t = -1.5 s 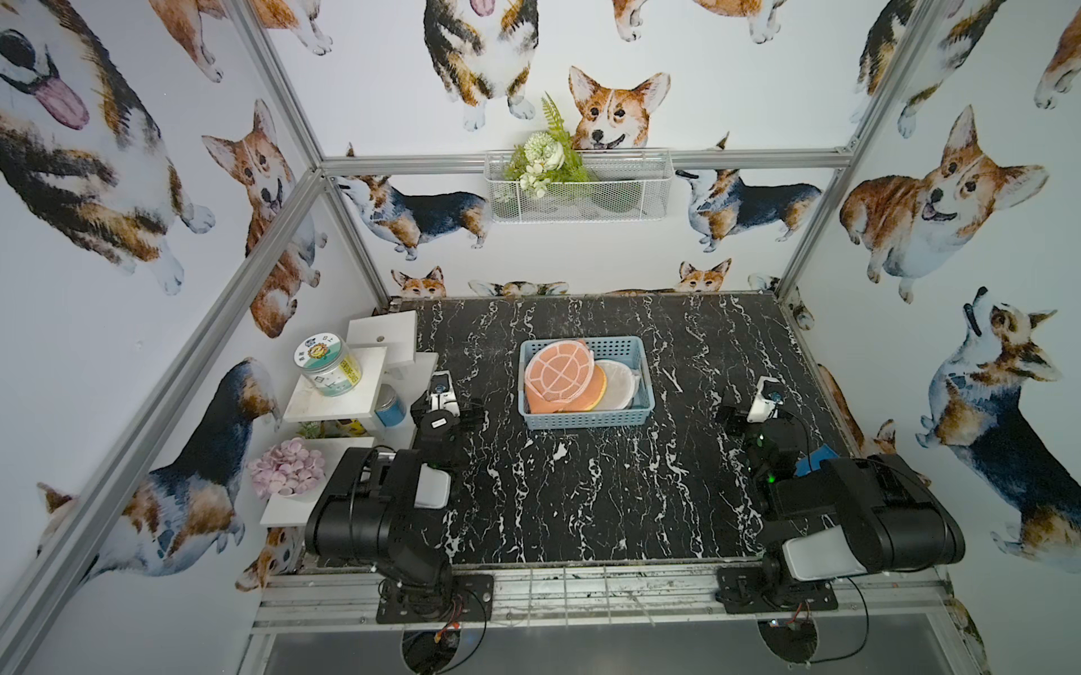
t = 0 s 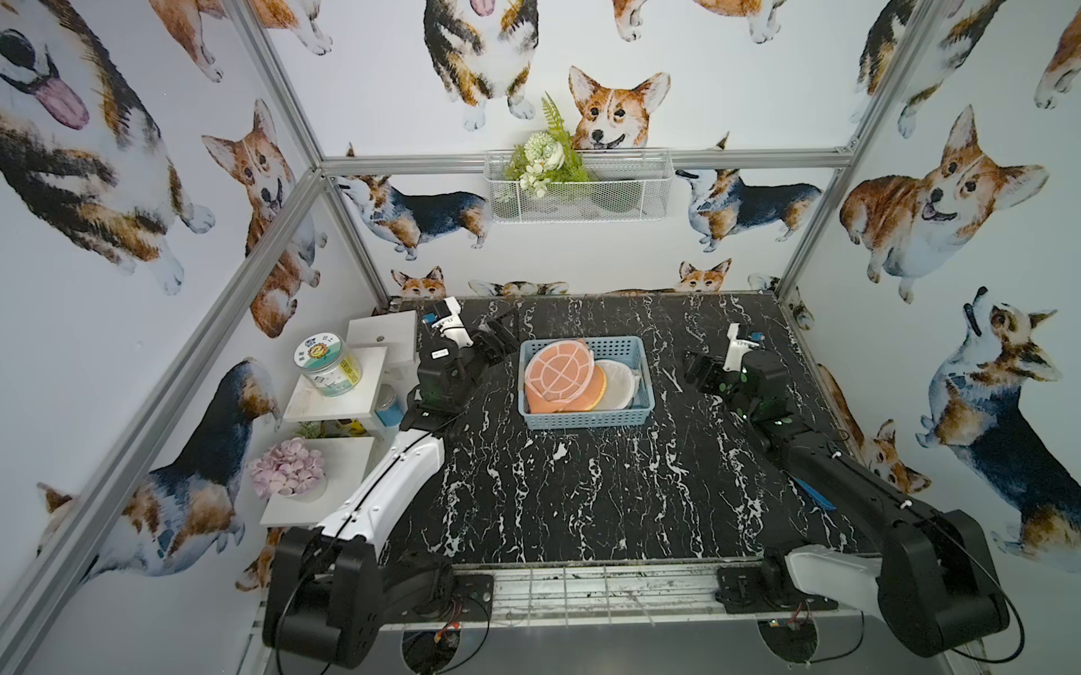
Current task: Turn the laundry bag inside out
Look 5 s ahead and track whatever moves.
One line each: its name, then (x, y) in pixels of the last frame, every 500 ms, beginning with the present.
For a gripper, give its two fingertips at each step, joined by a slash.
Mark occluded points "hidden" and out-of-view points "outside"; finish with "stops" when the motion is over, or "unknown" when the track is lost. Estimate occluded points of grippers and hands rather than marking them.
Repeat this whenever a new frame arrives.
orange mesh laundry bag: (562, 376) (562, 376) (562, 376) (570, 368) (577, 359) (576, 358) (576, 362) (585, 362) (593, 351) stops
robot's left gripper: (487, 327)/(514, 311) (501, 343)/(528, 329) (513, 358)/(541, 340) (510, 368)/(541, 353) (537, 352)/(565, 343) (538, 332)/(571, 328) (538, 333)/(573, 333) (566, 334)/(568, 333) (570, 321)/(572, 320) stops
robot's right gripper: (686, 353)/(716, 360) (597, 372)/(625, 353) (575, 357)/(596, 350) (581, 373)/(583, 373) (604, 348)/(605, 348) (598, 347)/(599, 346) (597, 349)/(598, 348) (599, 344)/(608, 339) (589, 351)/(618, 325) (621, 340)/(656, 311) (588, 369)/(617, 334)

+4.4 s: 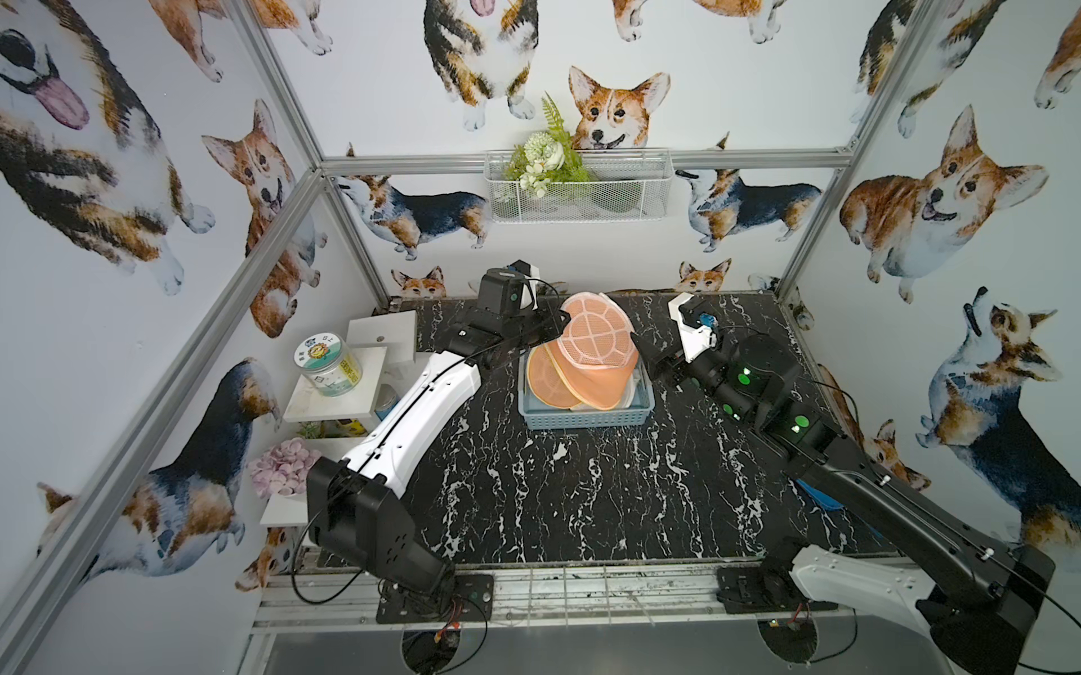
orange mesh laundry bag: (588, 353) (586, 353) (587, 353) (578, 355) (598, 325) (607, 336) stops
robot's left gripper: (568, 318)/(569, 318) (571, 318)/(573, 317) (573, 320)/(575, 319) (574, 319)/(576, 318) (540, 329)/(569, 323) (596, 358)/(611, 363) (611, 356)/(623, 363) (590, 358)/(601, 359) (569, 347)/(581, 345) (569, 372)/(585, 375) (612, 359)/(620, 363)
robot's right gripper: (633, 334)/(671, 308) (590, 365)/(620, 331) (585, 375)/(611, 341) (597, 349)/(599, 348) (620, 292)/(622, 291) (633, 326)/(634, 325) (624, 337)/(625, 336) (623, 335)/(624, 334) (632, 333)/(633, 332) (643, 316)/(644, 315) (626, 326)/(627, 325)

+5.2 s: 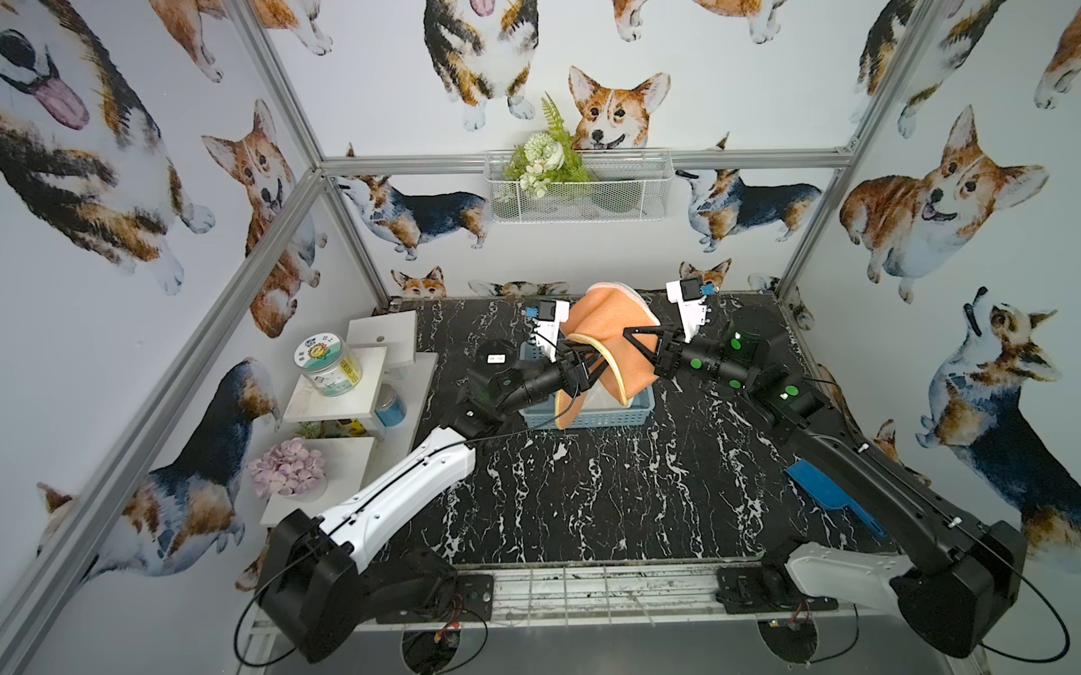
orange mesh laundry bag: (606, 344) (606, 349) (606, 349) (607, 350) (608, 351) (611, 351) (614, 351) (612, 350) (605, 349) (605, 348) (616, 373)
robot's left gripper: (608, 345)/(617, 349) (595, 339)/(605, 340) (591, 335)/(598, 336) (595, 338)/(596, 340) (592, 340)/(597, 343) (585, 341)/(596, 346) (590, 343)/(595, 347) (586, 347)/(587, 349) (589, 353)/(590, 355) (591, 351)/(592, 351) (600, 366)/(601, 367)
robot's right gripper: (625, 331)/(626, 331) (621, 340)/(622, 339) (623, 340)/(623, 340) (626, 340)/(626, 339) (631, 341)/(630, 340) (633, 339)/(632, 339) (636, 342)/(635, 342) (635, 341)/(634, 340) (626, 334)/(626, 333) (630, 333)/(632, 331) (611, 322)/(625, 304)

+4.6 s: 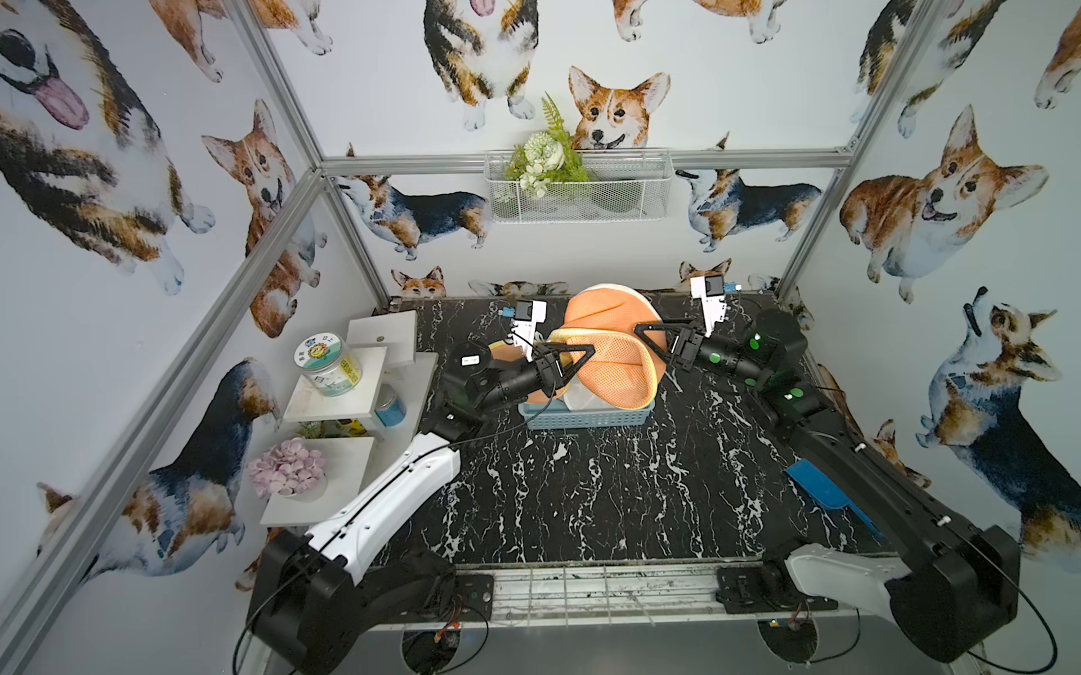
orange mesh laundry bag: (606, 348) (617, 377) (620, 388) (619, 386) (616, 369) (606, 366) (588, 319) (583, 314) (581, 312) (589, 324) (595, 332)
robot's left gripper: (592, 348)/(593, 349) (605, 372)/(606, 373) (605, 380)/(606, 381) (606, 382)/(607, 383) (593, 377)/(595, 378) (568, 357)/(569, 358) (557, 324)/(559, 324) (554, 320)/(556, 321) (550, 319)/(552, 319) (551, 317)/(553, 317) (556, 341)/(557, 341)
robot's right gripper: (637, 329)/(645, 324) (594, 329)/(607, 312) (592, 366)/(605, 348) (598, 349)/(600, 348) (645, 317)/(647, 317) (656, 357)/(657, 357) (613, 386)/(618, 373) (587, 365)/(593, 358) (588, 369)/(598, 362) (591, 371)/(592, 370) (619, 371)/(619, 371)

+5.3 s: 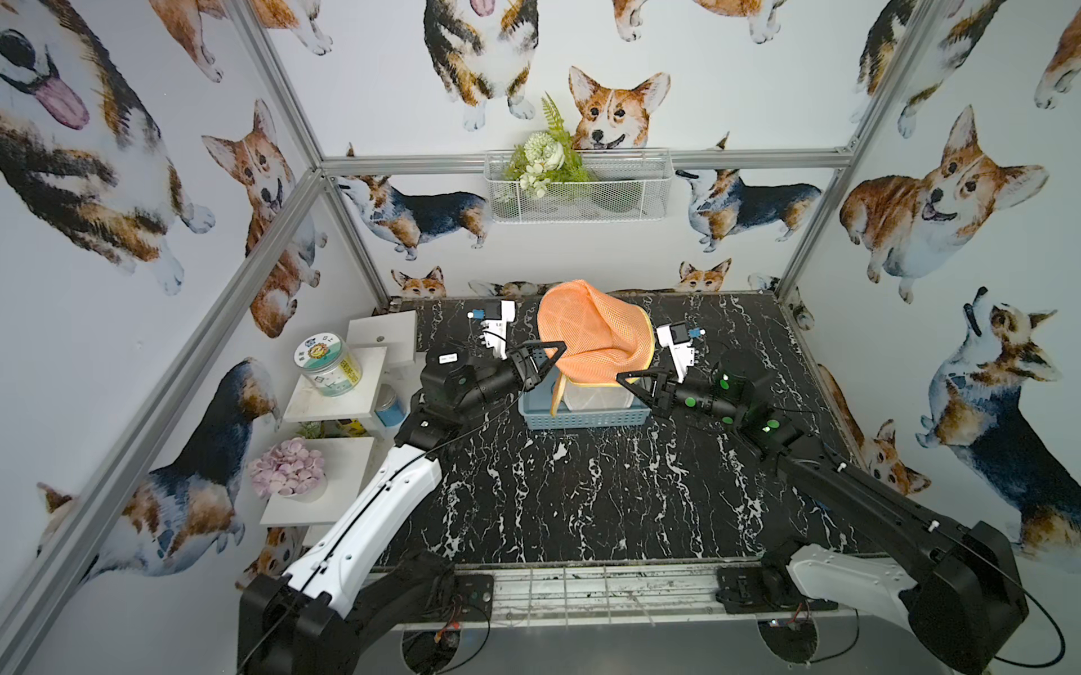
orange mesh laundry bag: (595, 334) (592, 328) (591, 307) (589, 299) (602, 312) (614, 321) (615, 336) (614, 344) (609, 334) (602, 322) (596, 314)
robot's left gripper: (558, 342)/(560, 342) (557, 337)/(559, 337) (563, 324)/(564, 323) (558, 313)/(559, 313) (577, 328)/(577, 328) (570, 335)/(577, 338) (559, 326)/(572, 329) (570, 333)/(583, 335) (578, 329)/(579, 329) (558, 310)/(559, 310) (556, 309)/(557, 309)
robot's right gripper: (621, 377)/(622, 377) (631, 381)/(632, 381) (639, 372)/(641, 370) (643, 378)/(637, 362) (626, 343)/(618, 332) (623, 337)/(623, 337) (627, 355)/(626, 355) (626, 355)/(626, 355) (624, 353)/(624, 353) (625, 378)/(624, 372) (624, 361)/(627, 355)

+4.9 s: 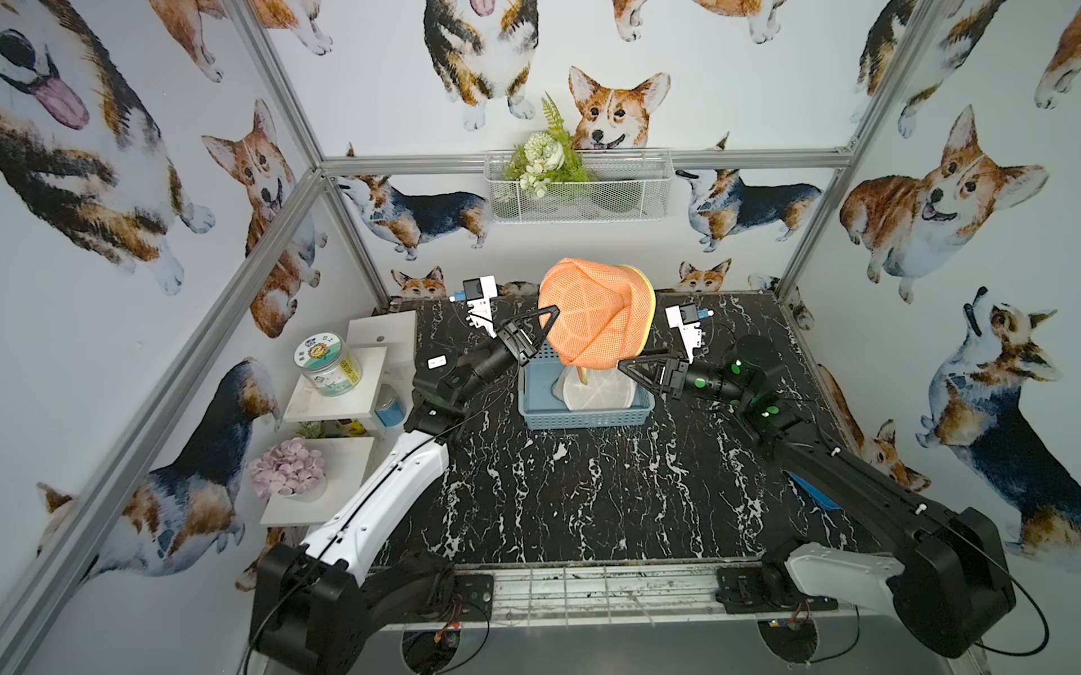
orange mesh laundry bag: (596, 314) (595, 314) (599, 322) (607, 325) (615, 339) (619, 344) (624, 345) (629, 343) (622, 351) (614, 360) (616, 361)
robot's left gripper: (556, 309)/(557, 309) (552, 307)/(552, 306) (557, 331)/(557, 331) (569, 339)/(568, 338) (571, 342)/(571, 342) (576, 349)/(576, 349) (578, 351)/(578, 351) (579, 346)/(578, 345) (575, 351)/(575, 352) (571, 363)/(572, 363) (572, 362)/(572, 362)
robot's right gripper: (620, 365)/(623, 358) (626, 366)/(626, 365) (650, 327)/(651, 327) (650, 324)/(656, 325) (682, 316)/(691, 310) (681, 312)/(686, 309) (667, 325)/(669, 324) (667, 295)/(672, 297) (688, 305)/(689, 304) (687, 320)/(687, 317) (666, 346)/(664, 341)

